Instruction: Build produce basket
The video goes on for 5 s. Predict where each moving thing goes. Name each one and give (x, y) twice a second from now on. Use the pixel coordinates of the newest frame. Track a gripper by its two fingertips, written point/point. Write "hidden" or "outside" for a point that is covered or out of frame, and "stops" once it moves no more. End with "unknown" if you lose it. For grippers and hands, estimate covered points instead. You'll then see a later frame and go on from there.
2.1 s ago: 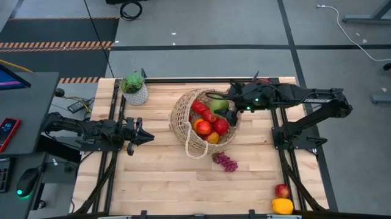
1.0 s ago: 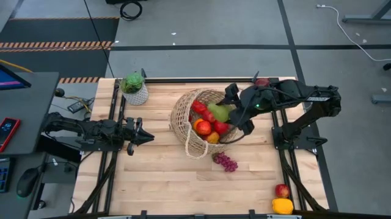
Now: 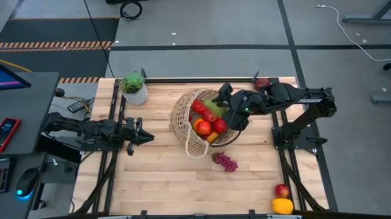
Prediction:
green pear: (216, 107) (221, 112) (219, 119) (215, 126) (221, 133) stops
robot's right gripper: (221, 116)/(213, 101) (219, 123)/(221, 107) (213, 126)/(222, 117) (208, 126)/(219, 122) (208, 130)/(219, 124) (215, 143)/(217, 131) (263, 185)/(253, 168) (280, 192)/(263, 179) (284, 186)/(270, 176) (289, 195)/(273, 186) (278, 191)/(265, 180)

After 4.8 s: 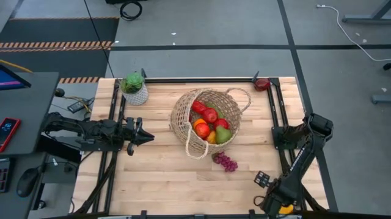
red-yellow apple: hidden hidden hidden hidden hidden hidden hidden (241, 156) (225, 132) (218, 105) (218, 96)
robot's right gripper: (283, 194)/(269, 184) (284, 195)/(271, 183) (287, 193)/(275, 181) (290, 191)/(278, 179) (288, 190)/(276, 180) (280, 187)/(270, 178) (262, 181)/(253, 170) (243, 168)/(238, 155) (224, 134)/(220, 123) (217, 111)/(214, 103) (215, 108)/(214, 101)

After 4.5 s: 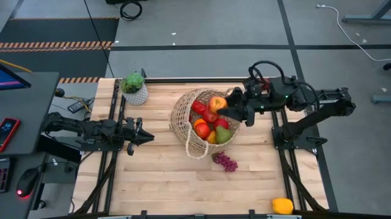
red-yellow apple: (218, 105) (218, 96) (218, 86) (212, 85) (204, 93) (205, 113) (204, 116) (195, 115) stops
robot's right gripper: (217, 111)/(214, 103) (215, 108)/(214, 101) (214, 100)/(216, 83) (211, 90)/(212, 77) (204, 96)/(203, 84) (206, 117)/(203, 105) (209, 120)/(206, 107) (200, 116)/(203, 97) (213, 158)/(210, 141) (252, 177)/(253, 159) (277, 194)/(275, 176)

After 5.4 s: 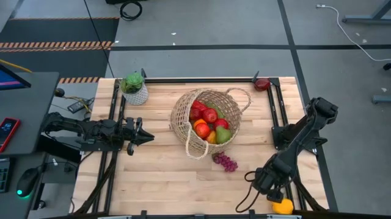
yellow bell pepper: (282, 206) (282, 206) (283, 206) (283, 204) (283, 199) hidden hidden hidden hidden (238, 181) (228, 171)
robot's right gripper: (280, 198)/(283, 181) (277, 211)/(279, 195) (280, 212)/(280, 195) (281, 211)/(279, 194) (279, 205)/(278, 188) (286, 210)/(284, 191) (289, 209)/(287, 190) (285, 205)/(282, 188) (273, 202)/(271, 187) (241, 192)/(240, 177) (228, 180)/(224, 164)

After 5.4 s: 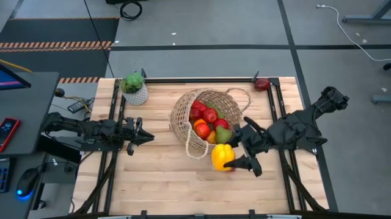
yellow bell pepper: (223, 158) (218, 127) (218, 99) (224, 79) (232, 62) (231, 58) (221, 72) (215, 85) (208, 108) (206, 120) (204, 119)
robot's right gripper: (224, 165)/(218, 150) (218, 134)/(214, 120) (216, 103)/(214, 91) (244, 58)/(232, 57) (241, 53)/(231, 52) (235, 52)/(229, 50) (213, 80)/(219, 64) (211, 91)/(214, 75) (210, 114)/(206, 101) (209, 125)/(204, 113) (209, 119)/(206, 103)

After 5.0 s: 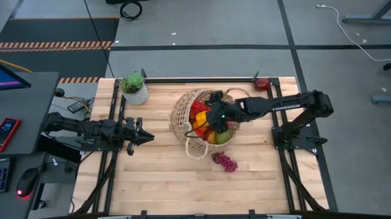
yellow bell pepper: (204, 119) (209, 125) stops
robot's right gripper: (209, 119)/(206, 103) (218, 90)/(226, 72) (242, 69)/(256, 59) (249, 78)/(262, 70) (251, 81)/(263, 74) (253, 89)/(262, 78) (251, 88)/(263, 82) (244, 95)/(255, 89) (242, 95)/(252, 87) (250, 83)/(263, 78) (250, 86)/(262, 82)

